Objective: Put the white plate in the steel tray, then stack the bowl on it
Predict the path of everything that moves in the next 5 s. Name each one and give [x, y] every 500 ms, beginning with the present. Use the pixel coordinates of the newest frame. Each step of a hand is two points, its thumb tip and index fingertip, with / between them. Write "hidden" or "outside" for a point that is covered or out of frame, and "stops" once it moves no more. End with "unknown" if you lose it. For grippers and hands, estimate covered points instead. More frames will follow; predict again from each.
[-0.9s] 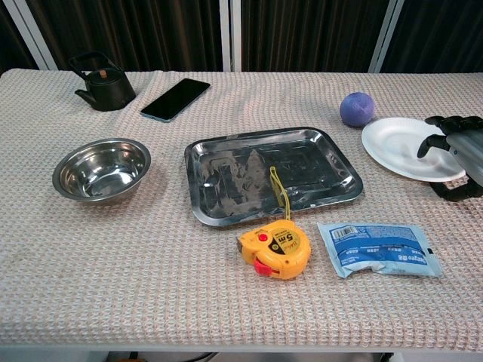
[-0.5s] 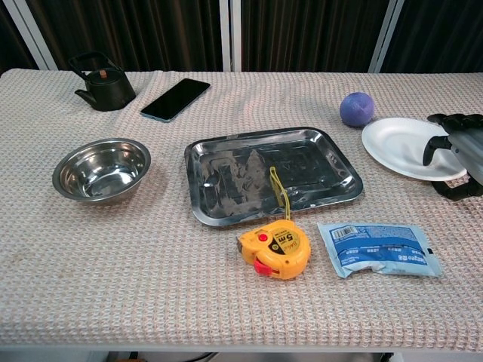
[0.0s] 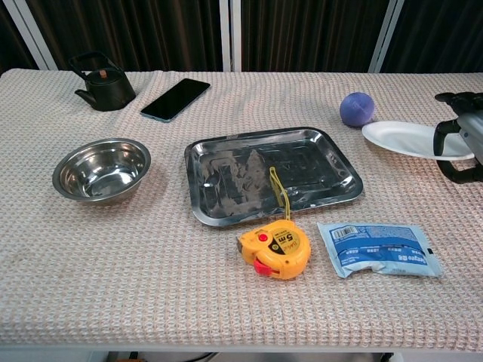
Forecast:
white plate: [419, 140] [412, 117] [327, 109] [268, 115] [272, 143] [279, 161] [284, 172] stops
left robot hand: outside outside outside outside outside outside outside outside outside [11, 228]/[67, 155] [57, 214]/[98, 172]
right robot hand: [440, 159]/[438, 154] [430, 111]/[426, 102] [344, 99]/[339, 90] [286, 109]/[281, 101] [293, 154]/[290, 147] [300, 186]/[289, 158] [309, 205]/[279, 129] [337, 198]/[301, 111] [411, 157]/[388, 60] outside outside

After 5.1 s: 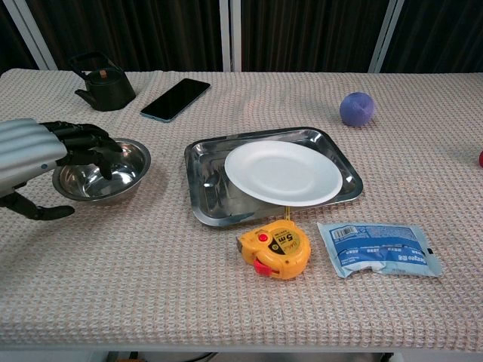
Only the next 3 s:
steel bowl: [102, 171] [113, 169] [143, 153] [250, 121] [297, 147] [287, 153] [288, 149]
left robot hand: [73, 210]/[109, 178] [94, 201]/[99, 191] [116, 179]/[120, 170] [217, 144]/[224, 133] [268, 161]/[275, 154] [255, 171]/[272, 158] [229, 151]/[262, 114]

